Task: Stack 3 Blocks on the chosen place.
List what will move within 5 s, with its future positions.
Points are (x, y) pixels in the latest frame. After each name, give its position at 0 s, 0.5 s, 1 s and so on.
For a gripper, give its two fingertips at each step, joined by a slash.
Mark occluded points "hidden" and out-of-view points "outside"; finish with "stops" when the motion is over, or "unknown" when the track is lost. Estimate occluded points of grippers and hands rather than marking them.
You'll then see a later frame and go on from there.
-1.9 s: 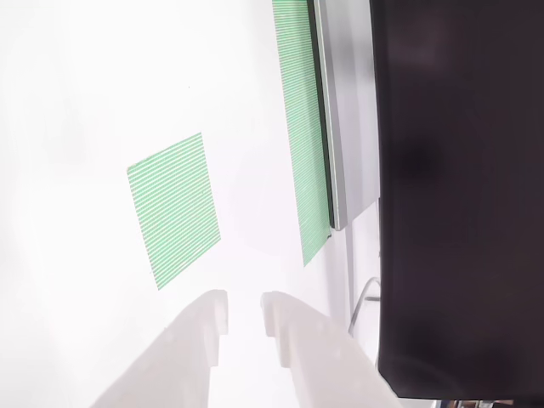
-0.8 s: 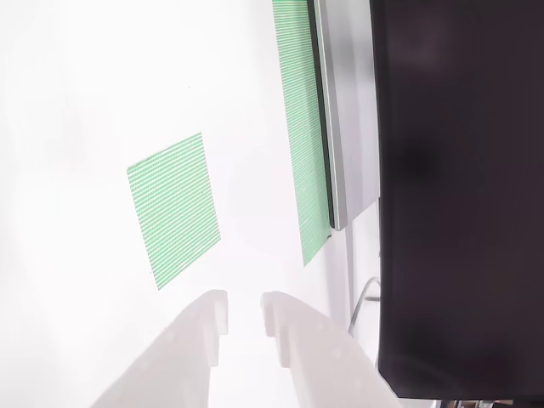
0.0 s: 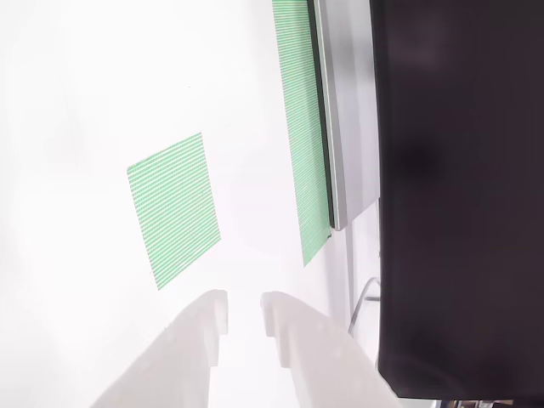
matte black cube: hidden hidden hidden hidden hidden hidden hidden (58, 394) (21, 320) (39, 265) (29, 183)
matte black cube: hidden hidden hidden hidden hidden hidden (47, 395) (34, 362) hidden (10, 191) hidden
glossy black cube with seam: hidden hidden hidden hidden hidden hidden (44, 366) (28, 330) (1, 234) (14, 175) hidden

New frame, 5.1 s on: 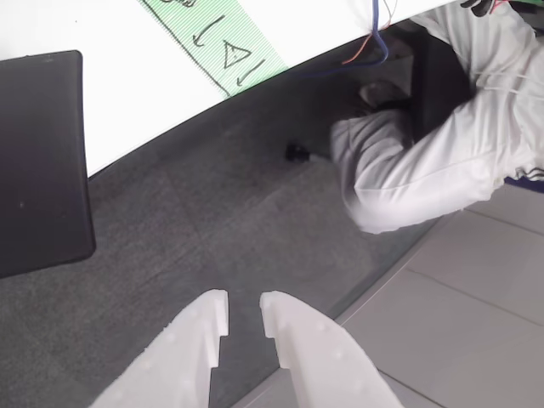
matte black cube: (26, 165) (68, 184) (136, 208) (204, 208) hidden hidden hidden hidden hidden hidden hidden
matte black cube: hidden (21, 115) (64, 106) hidden hidden hidden hidden hidden hidden (290, 55) (145, 160)
glossy black cube with seam: hidden hidden hidden hidden hidden hidden (110, 163) (117, 192) (173, 200) (176, 214) (52, 257)

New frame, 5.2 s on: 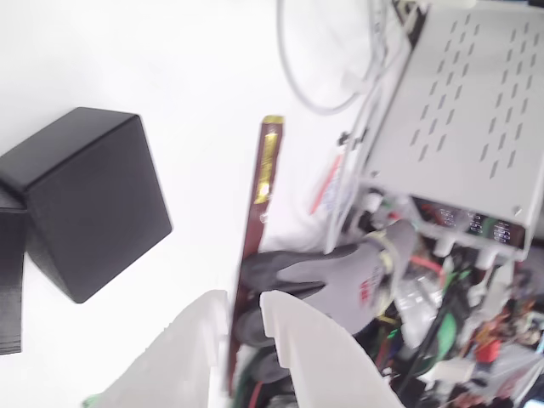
matte black cube: hidden hidden (249, 22) (273, 68) (256, 96) (256, 100) (256, 105) (298, 133) (343, 176) (352, 232) (354, 232)
matte black cube: (87, 202) (13, 204) (11, 176) (21, 213) (8, 240) hidden hidden hidden hidden hidden hidden
white gripper: (223, 291)/(266, 292) (223, 291)/(266, 292) (223, 291)/(266, 292) (223, 291)/(272, 292) (222, 291)/(302, 287) (222, 290)/(376, 288) (222, 290)/(449, 288) (222, 290)/(483, 291) (222, 290)/(505, 295) (222, 291)/(512, 297) (221, 291)/(489, 292)

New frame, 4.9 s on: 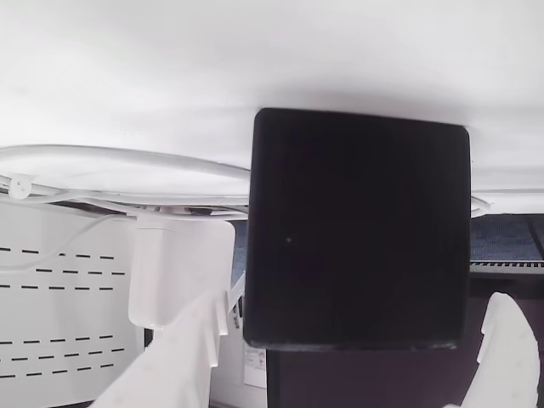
matte black cube: (358, 229) (339, 241) (350, 216) (369, 181) (387, 147) (390, 176) (388, 221) (347, 270) (336, 280) (198, 142) (214, 75)
white gripper: (222, 291)/(497, 293) (220, 290)/(457, 288) (220, 290)/(452, 287) (221, 290)/(456, 287) (222, 290)/(461, 287) (223, 290)/(473, 289) (223, 290)/(488, 292) (220, 290)/(459, 288) (219, 290)/(449, 287) (223, 290)/(392, 283) (223, 290)/(407, 283)

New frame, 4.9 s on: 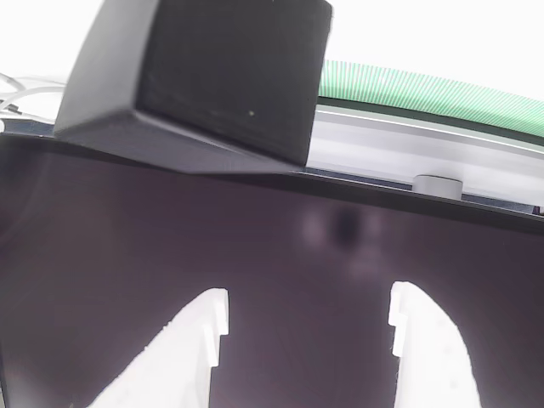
matte black cube: (199, 72) (272, 85) (321, 161) (332, 190) (333, 208) (360, 210) (334, 264) (333, 264) (334, 255) (334, 253) (333, 242)
white gripper: (223, 290)/(398, 283) (223, 290)/(442, 285) (223, 289)/(443, 285) (222, 289)/(454, 287) (222, 289)/(468, 288) (222, 289)/(472, 288) (218, 289)/(453, 287) (217, 289)/(452, 287) (218, 289)/(452, 287) (218, 289)/(453, 287) (219, 289)/(458, 288)

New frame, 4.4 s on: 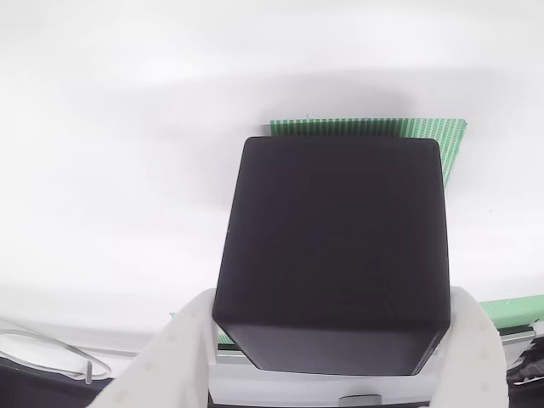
matte black cube: (334, 255) (333, 244) (332, 233) (338, 197) (363, 85) hidden hidden hidden hidden (534, 53) (398, 81)
matte black cube: hidden hidden hidden hidden hidden (304, 309) (395, 339) (406, 395) hidden (189, 287) (39, 185)
glossy black cube with seam: hidden hidden hidden hidden hidden (282, 210) (370, 227) (344, 289) (334, 298) (333, 294) (333, 293)
white gripper: (218, 289)/(452, 287) (219, 289)/(457, 288) (219, 290)/(462, 288) (221, 290)/(466, 288) (223, 286)/(467, 286) (223, 282)/(468, 282) (221, 289)/(466, 287) (220, 289)/(467, 287) (217, 288)/(457, 287) stops

